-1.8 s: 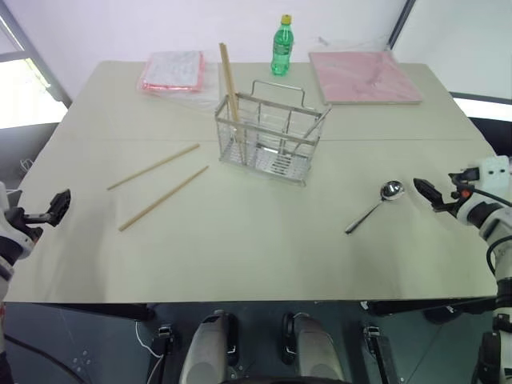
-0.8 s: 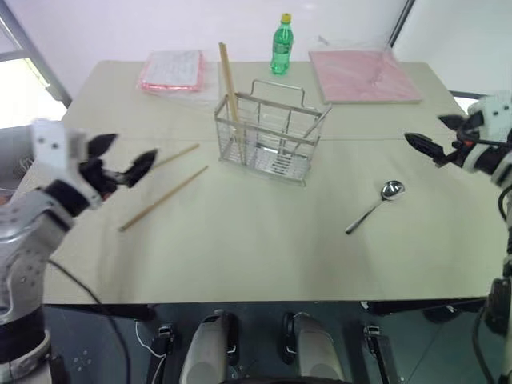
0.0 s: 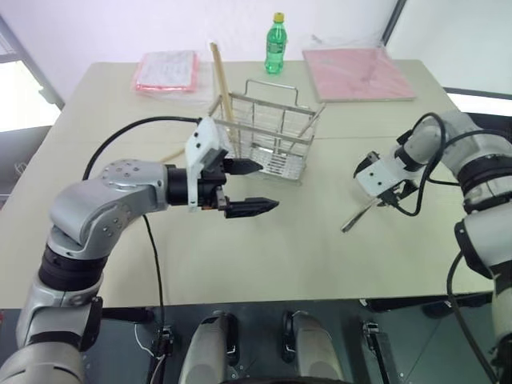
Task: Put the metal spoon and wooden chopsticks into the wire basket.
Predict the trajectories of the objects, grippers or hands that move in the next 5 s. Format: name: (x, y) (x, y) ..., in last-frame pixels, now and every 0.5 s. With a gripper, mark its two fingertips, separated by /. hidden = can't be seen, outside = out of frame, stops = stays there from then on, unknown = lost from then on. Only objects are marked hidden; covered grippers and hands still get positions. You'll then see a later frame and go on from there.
metal spoon: (377, 205) (377, 205) (324, 182) (291, 107) (285, 84) (286, 128) (284, 130) (289, 131) (294, 131) stops
wooden chopstick: (163, 199) (163, 199) (163, 199) (163, 199) (163, 199) (163, 199) (163, 199) (165, 198) (168, 197) (167, 186) (150, 98)
left gripper: (280, 203)/(264, 167) (282, 193)/(264, 158) (265, 177)/(246, 144) (256, 163)/(237, 131) (253, 154)/(232, 122) (250, 150)/(230, 119) (240, 140)/(216, 110) (223, 155)/(205, 134) (206, 171)/(193, 159) (191, 167)/(184, 162) (150, 72)/(146, 70)
right gripper: (378, 206)/(354, 177) (376, 206)/(369, 198) (326, 187)/(325, 181) (288, 117)/(291, 113) (280, 98)/(285, 94) (281, 114)/(301, 98) (304, 83)/(323, 75) (319, 125)/(332, 105) (334, 166)/(340, 135) (342, 189)/(347, 151) (340, 182)/(347, 146)

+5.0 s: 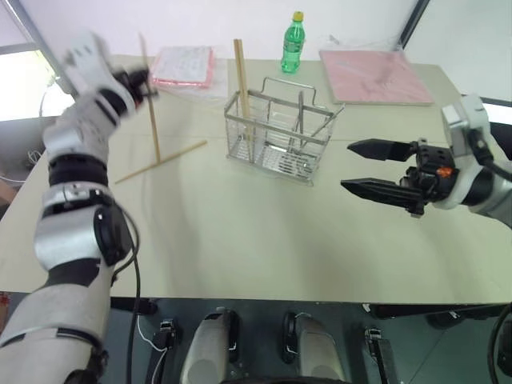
wooden chopstick: (150, 98) (198, 58) (236, 53) (242, 82) (240, 96) stops
left gripper: (150, 72)/(146, 70) (187, 21)/(182, 20) (233, 13)/(228, 13) (260, 24)/(235, 22) (213, 88)/(180, 74) (183, 152)/(158, 131) (180, 164)/(168, 153) (179, 150)/(171, 143) (174, 155)/(162, 144) (171, 164)/(157, 152) (172, 164)/(163, 157)
right gripper: (340, 182)/(347, 146) (338, 172)/(349, 142) (342, 164)/(356, 137) (346, 156)/(359, 130) (348, 147)/(360, 122) (352, 148)/(365, 123) (358, 149)/(371, 125) (357, 146)/(371, 122) (354, 144)/(369, 120) stops

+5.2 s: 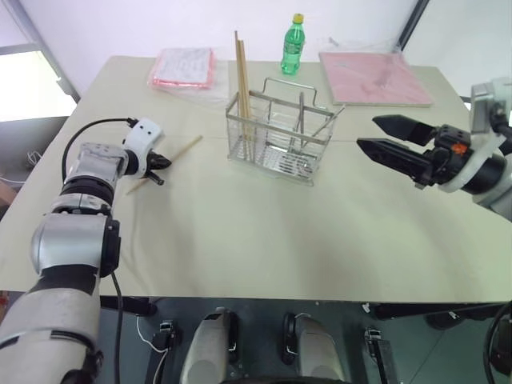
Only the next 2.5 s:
wooden chopstick: (164, 165) (190, 91) (220, 4) (246, 40) (254, 71) (254, 98)
left gripper: (171, 163)/(167, 159) (194, 88)/(189, 86) (220, 0)/(214, 0) (248, 9)/(242, 9) (262, 34)/(243, 34) (258, 8)/(214, 8)

